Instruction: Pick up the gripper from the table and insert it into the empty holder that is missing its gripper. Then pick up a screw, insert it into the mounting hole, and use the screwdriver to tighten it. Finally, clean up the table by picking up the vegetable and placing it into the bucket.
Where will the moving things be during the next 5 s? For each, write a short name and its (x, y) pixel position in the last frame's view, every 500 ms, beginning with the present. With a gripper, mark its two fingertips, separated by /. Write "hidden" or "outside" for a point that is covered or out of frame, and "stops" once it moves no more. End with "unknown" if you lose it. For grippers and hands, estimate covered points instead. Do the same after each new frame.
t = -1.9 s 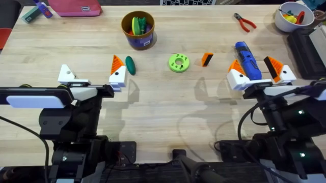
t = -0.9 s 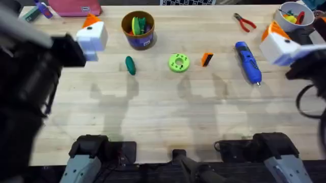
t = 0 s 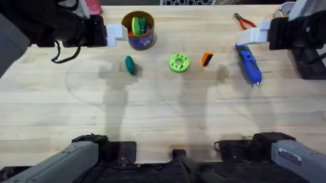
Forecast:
left gripper: (81, 34)/(124, 35) (97, 51)/(136, 49) (110, 63)/(139, 61) (120, 62)/(130, 65) (111, 50)/(123, 53) (103, 38)/(117, 41) (84, 36)/(125, 34) (80, 31)/(128, 31) (79, 14)/(132, 19) (55, 3)/(121, 11) (33, 2)/(112, 23)

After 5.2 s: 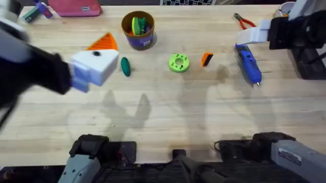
left gripper: (25, 3)/(110, 33) (64, 24)/(134, 52) (96, 43)/(150, 73) (117, 56)/(162, 93) (128, 64)/(167, 103) (132, 70)/(167, 108) (133, 72)/(166, 109) (131, 71)/(165, 105) stops

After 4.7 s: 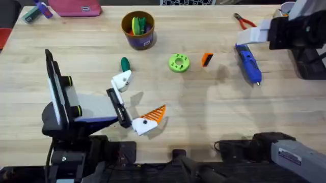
orange gripper finger with black pad: (207, 59) (207, 59) (207, 59) (207, 59) (207, 59) (207, 58) (207, 58) (203, 26) (187, 21) (177, 55) (166, 66)
right gripper: (241, 40)/(281, 40) (240, 44)/(279, 44) (218, 43)/(250, 41) (202, 54)/(227, 52) (201, 57)/(220, 55) (204, 56)/(216, 55) (207, 56)/(212, 56) (203, 25)/(208, 27) (192, 21)/(195, 25) (182, 55)/(184, 60) (173, 64)/(175, 69)

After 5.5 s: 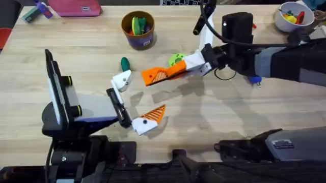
orange gripper finger with black pad: (154, 76) (149, 78) (144, 79) (141, 81) (139, 80) (134, 79) stops
left gripper: (131, 71)/(165, 105) (131, 71)/(165, 105) (131, 71)/(165, 105) (130, 70)/(165, 104) (130, 70)/(165, 104) (130, 70)/(165, 103) (129, 69)/(164, 102) (129, 69)/(164, 102) (129, 69)/(164, 102) (140, 73)/(164, 102) (148, 76)/(165, 102)
right gripper: (164, 73)/(167, 78) (158, 74)/(161, 79) (153, 76)/(156, 80) (150, 77)/(153, 82) (146, 76)/(150, 81) (141, 74)/(145, 79) (138, 74)/(142, 79) (137, 74)/(141, 79) (137, 74)/(141, 79) (133, 72)/(142, 80) (144, 62)/(157, 72)

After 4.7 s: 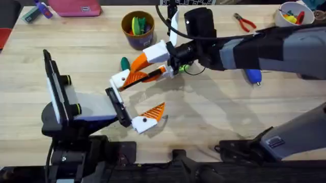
small black screw: (182, 66) (182, 66) (182, 66) (182, 66) (182, 66) (182, 66) (182, 66) (182, 65) (183, 54) (183, 38) hidden
right gripper: (131, 71)/(142, 81) (153, 55)/(166, 66) (184, 50)/(208, 52) (180, 58)/(202, 51) (178, 67)/(192, 62) (178, 68)/(187, 65) (180, 68)/(184, 66) (181, 67)/(184, 66) (181, 54)/(185, 53) (171, 44)/(174, 43) (142, 62)/(146, 61)

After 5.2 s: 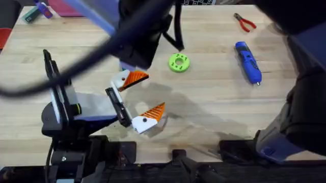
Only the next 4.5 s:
right gripper: (130, 69)/(134, 69) (125, 76)/(129, 76) (125, 77)/(128, 77) (124, 78)/(127, 78) (123, 78)/(127, 78) (123, 79)/(126, 79) (123, 79)/(126, 79) (122, 80)/(125, 79) (122, 83)/(124, 77) (123, 94)/(122, 68)

